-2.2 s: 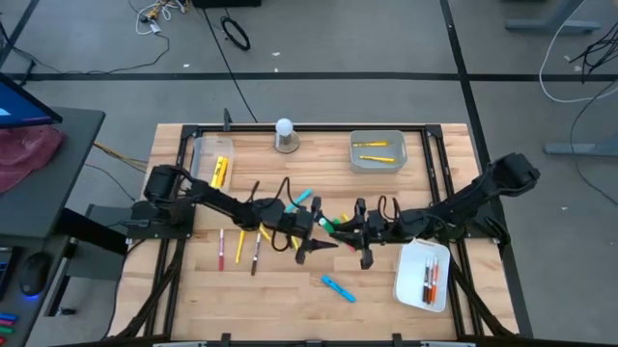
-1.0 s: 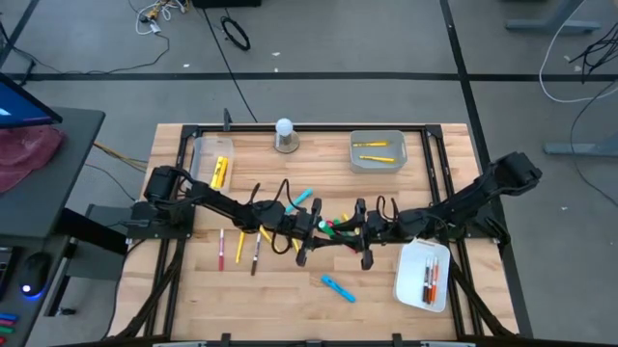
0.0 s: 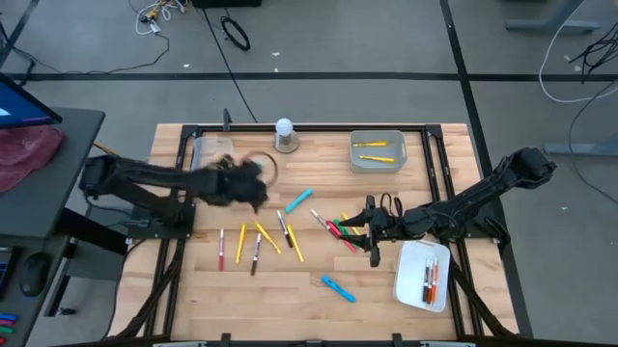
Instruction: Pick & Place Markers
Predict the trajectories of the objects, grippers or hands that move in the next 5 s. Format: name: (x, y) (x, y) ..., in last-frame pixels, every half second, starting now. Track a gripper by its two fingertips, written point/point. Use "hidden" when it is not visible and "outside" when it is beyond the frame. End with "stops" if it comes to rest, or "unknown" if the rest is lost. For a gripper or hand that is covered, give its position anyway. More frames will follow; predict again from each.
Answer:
robot's left gripper: (251, 171)/(254, 174) (204, 160)/(209, 161) (201, 162)/(205, 164) (205, 167)/(210, 169) (205, 170)/(210, 173) (204, 169)/(211, 173) (212, 160)/(219, 164) (259, 164)/(264, 171) (285, 191)/(287, 199) (289, 196)/(291, 204) (289, 196)/(291, 204)
robot's right gripper: (339, 236)/(339, 224) (339, 237)/(339, 225) (339, 237)/(339, 225) (339, 237)/(339, 226) (339, 237)/(339, 226) (339, 238)/(339, 226) (339, 236)/(339, 225) (335, 236)/(336, 225) (332, 230)/(334, 220) (336, 228)/(341, 214) (369, 235)/(374, 224)

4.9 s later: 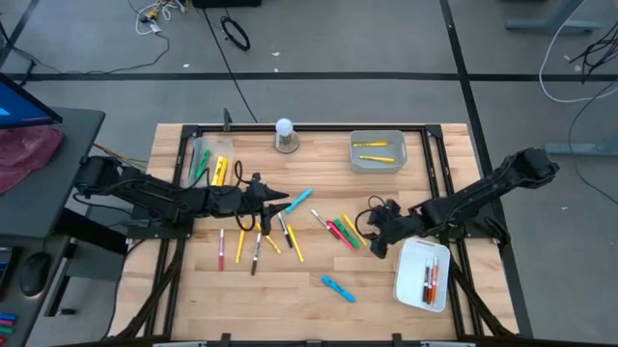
yellow pen: (354, 229) (354, 229) (354, 227) (353, 225) (356, 218) (362, 201) (367, 175) (371, 154) (373, 155) hidden hidden
white pen with brown cap: (325, 225) (325, 225) (325, 225) (317, 231) (306, 236) (300, 238) (305, 237) (310, 235) (315, 233) stops
robot's right gripper: (363, 235)/(367, 223) (360, 238)/(364, 228) (358, 235)/(362, 224) (358, 227)/(359, 224) (360, 220)/(360, 219) (363, 200)/(364, 199) (388, 158)/(388, 157) (382, 158)/(382, 157) (376, 153)/(377, 146) (357, 168)/(361, 157) (326, 234)/(325, 224)

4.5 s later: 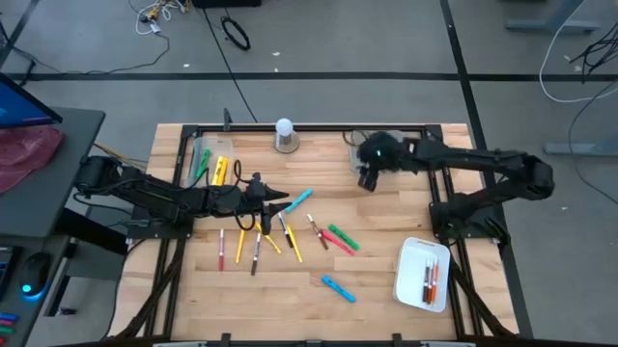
white pen with brown cap: (318, 231) (318, 231) (318, 231) (318, 231) (318, 231) (316, 231) (314, 238) (314, 243) (316, 244) (318, 248) (319, 251)
yellow pen: (295, 243) (295, 243) (295, 243) (295, 243) (295, 243) (295, 243) (293, 243) (286, 247) (280, 250) stops
white pen with black cap: (285, 228) (285, 228) (285, 228) (285, 228) (285, 228) (285, 228) hidden hidden (271, 236) stops
robot's left gripper: (289, 195)/(292, 203) (290, 197)/(292, 205) (296, 214)/(296, 223) (314, 227)/(311, 236) (319, 222)/(315, 235) (311, 224)/(308, 234) (308, 236)/(307, 238) (305, 252)/(304, 253) (312, 236)/(312, 238) (312, 235)/(312, 236) (301, 231)/(301, 231)
robot's right gripper: (357, 168)/(361, 157) (326, 234)/(325, 224) (332, 241)/(330, 231) (331, 240)/(330, 231) (331, 240)/(330, 231) (331, 241)/(330, 231) (331, 241)/(330, 231) (334, 250)/(332, 241) (333, 245)/(332, 230) (331, 245)/(330, 233) (325, 260)/(323, 250)

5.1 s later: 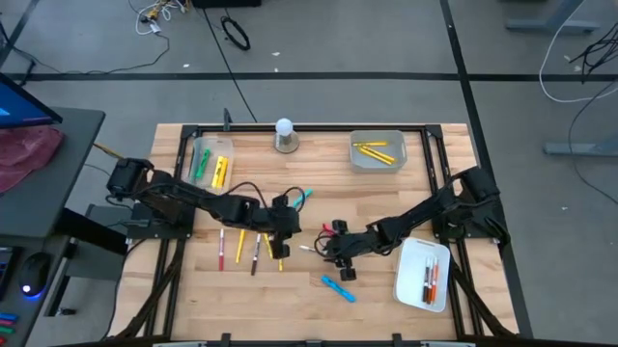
white pen with brown cap: (320, 252) (319, 253) hidden hidden hidden hidden hidden (430, 284) stops
robot's left gripper: (300, 231)/(300, 231) (298, 240)/(298, 241) (291, 241)/(291, 242) (291, 237)/(292, 238) (292, 236)/(293, 236) (294, 236)/(294, 237) (294, 236)/(294, 237) (294, 236)/(295, 237) (296, 230)/(297, 231) (311, 206)/(313, 212) (303, 192)/(310, 205)
robot's right gripper: (324, 260)/(323, 250) (328, 255)/(328, 250) (329, 254)/(329, 253) (406, 283)/(407, 282) (444, 285)/(447, 284) (433, 276)/(438, 274) (400, 297)/(407, 289) (359, 267)/(360, 253) (345, 242)/(348, 230) (331, 252)/(334, 240) (325, 253)/(328, 240)

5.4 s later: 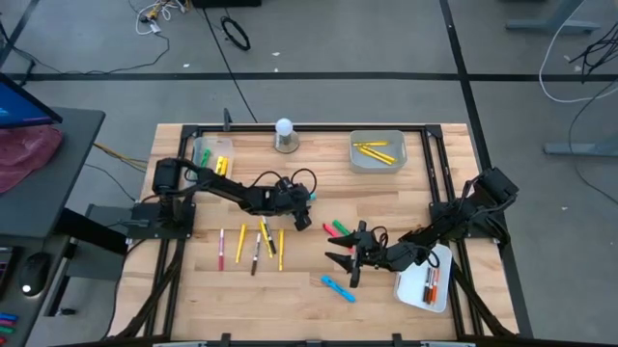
teal marker: (301, 203) (301, 203) (301, 203) (289, 198) (262, 183) hidden hidden (205, 171) stops
robot's left gripper: (301, 199)/(306, 210) (297, 203)/(301, 212) (294, 205)/(299, 213) (296, 208)/(297, 211) (261, 182)/(264, 185) (206, 161)/(210, 163) (202, 163)/(206, 164) (201, 163)/(209, 166) (205, 150)/(217, 156) (247, 155)/(254, 165) (275, 211)/(274, 227)

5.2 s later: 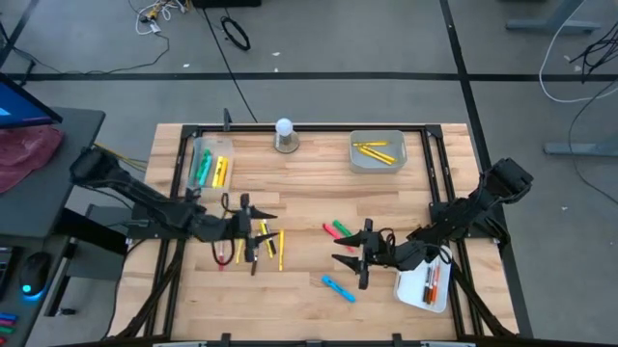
yellow pen: (267, 239) (267, 239) (265, 239) (264, 240) (263, 241) (263, 241) (266, 241) (275, 242) (290, 244) (298, 243) (307, 242)
robot's left gripper: (277, 217)/(279, 233) (276, 229)/(278, 242) (267, 219)/(273, 228) (259, 225)/(267, 232) (259, 230)/(259, 243) (260, 231)/(258, 241) (259, 238)/(258, 240) (267, 239)/(267, 241) (296, 243)/(296, 246) (315, 241)/(314, 244) (316, 242)/(315, 246)
robot's right gripper: (332, 255)/(334, 241) (332, 255)/(334, 242) (332, 255)/(334, 241) (332, 254)/(334, 241) (330, 251)/(333, 238) (330, 250)/(333, 237) (330, 250)/(333, 237) (330, 250)/(333, 237) (330, 253)/(333, 240) (318, 249)/(321, 236) (302, 250)/(305, 235)

